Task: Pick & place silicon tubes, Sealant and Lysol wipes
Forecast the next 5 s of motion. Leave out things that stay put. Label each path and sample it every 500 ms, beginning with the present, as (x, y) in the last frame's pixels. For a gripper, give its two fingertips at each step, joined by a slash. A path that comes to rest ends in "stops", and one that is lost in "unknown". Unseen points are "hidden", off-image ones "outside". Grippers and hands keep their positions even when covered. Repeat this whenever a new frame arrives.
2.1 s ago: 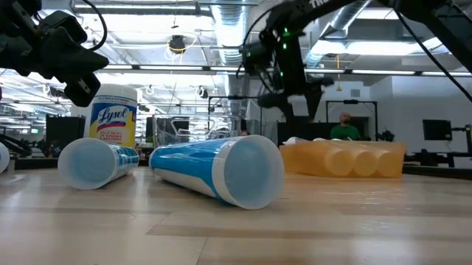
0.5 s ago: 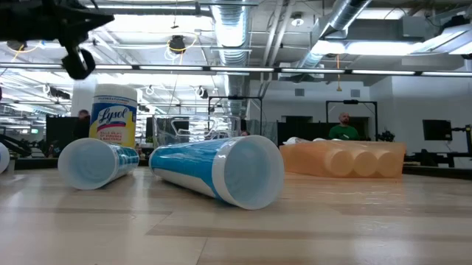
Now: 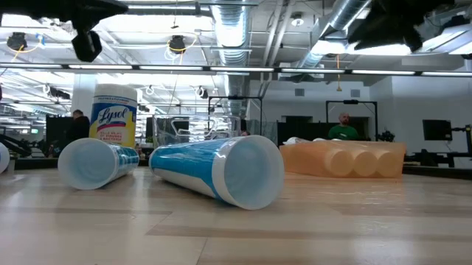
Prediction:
robot's left gripper: (130, 7)/(130, 7) (137, 14)/(137, 14) (67, 50)/(67, 50) (13, 44)/(13, 44) outside outside outside outside outside outside outside
robot's right gripper: (347, 41)/(352, 48) (358, 41)/(359, 46) (361, 51)/(362, 55) (362, 50)/(362, 55) (366, 42)/(367, 47) (374, 33)/(374, 38) stops

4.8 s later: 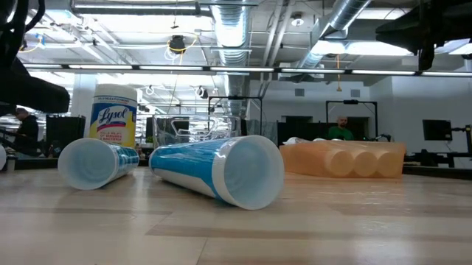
blue and white sealant tube: (0, 158) (7, 158) (16, 153) (18, 157) (21, 161) (20, 159) (29, 108) (84, 39) (170, 54) (194, 88) (193, 112)
robot's left gripper: outside outside outside outside/(27, 181) outside/(30, 201) outside/(5, 204) outside/(14, 146) (94, 43)/(124, 41) (177, 67)/(195, 62) (192, 94)/(207, 91) (196, 123)/(212, 122)

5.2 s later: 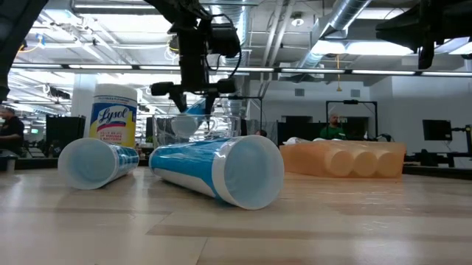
blue and white sealant tube: (192, 118) (189, 127) (187, 136) hidden hidden hidden hidden hidden hidden hidden hidden
robot's left gripper: (191, 125)/(208, 124) (187, 130)/(204, 130) (185, 147)/(202, 148) (182, 161)/(199, 163) (178, 162)/(207, 165) (199, 118)/(227, 118) (176, 73)/(213, 72) (116, 81)/(163, 93) (75, 127)/(126, 138) (86, 167)/(135, 172) (84, 185)/(134, 186)

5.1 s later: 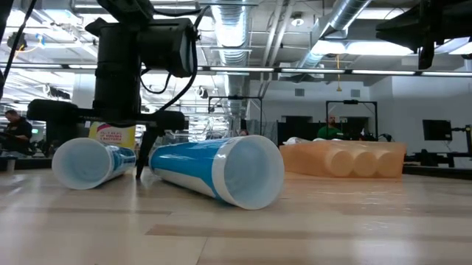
blue and white sealant tube: (95, 163) (95, 163) (65, 50) (132, 61) (186, 77) (188, 112) (186, 119) (186, 117) (182, 129) (180, 132) (198, 145)
robot's left gripper: (80, 184)/(130, 186) (82, 179)/(114, 182) (74, 93)/(107, 99) (161, 64)/(182, 61) (188, 91)/(204, 87) (193, 123)/(208, 122) (189, 131)/(205, 131) (188, 131)/(204, 131) (186, 142)/(203, 143) (186, 152)/(204, 154) (188, 149)/(215, 150)

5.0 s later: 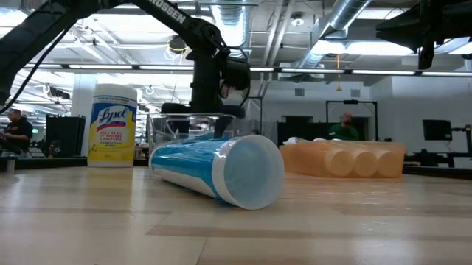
blue and white sealant tube: (198, 145) hidden hidden hidden hidden hidden hidden (209, 160) stops
blue and white sealant tube: (216, 170) (216, 170) (216, 170) (216, 170) (216, 170) (214, 170) (209, 169) (175, 67) (192, 32) (191, 73) (190, 111)
robot's left gripper: (188, 149)/(215, 150) (190, 109)/(217, 110) (208, 46)/(249, 32) (157, 56)/(214, 58) (159, 119)/(221, 122) (167, 179)/(230, 173) (160, 198)/(201, 196) (170, 115)/(208, 114) (188, 60)/(211, 58) (187, 89)/(204, 89) (190, 120)/(206, 120)

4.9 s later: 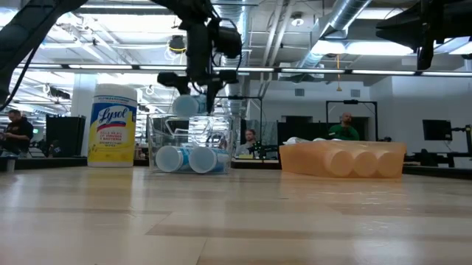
blue and white sealant tube: (190, 106) (191, 133) (194, 140) (195, 142) (197, 144) stops
robot's left gripper: (191, 115)/(208, 114) (193, 141)/(210, 141) (197, 147)/(213, 147) (195, 145)/(218, 145) (205, 73)/(225, 72) (180, 11)/(197, 5) outside (170, 51)/(177, 36) (144, 61)/(147, 46) (123, 71)/(122, 55) (127, 87)/(126, 73)
robot's right gripper: (375, 28)/(375, 33) (375, 28)/(375, 34) (375, 28)/(375, 34) (375, 28)/(375, 33) (376, 22)/(375, 28) (377, 16)/(375, 22) (378, 12)/(376, 19) (377, 20)/(376, 27) (383, 20)/(381, 27) (387, 19)/(384, 26) (388, 17)/(384, 24)

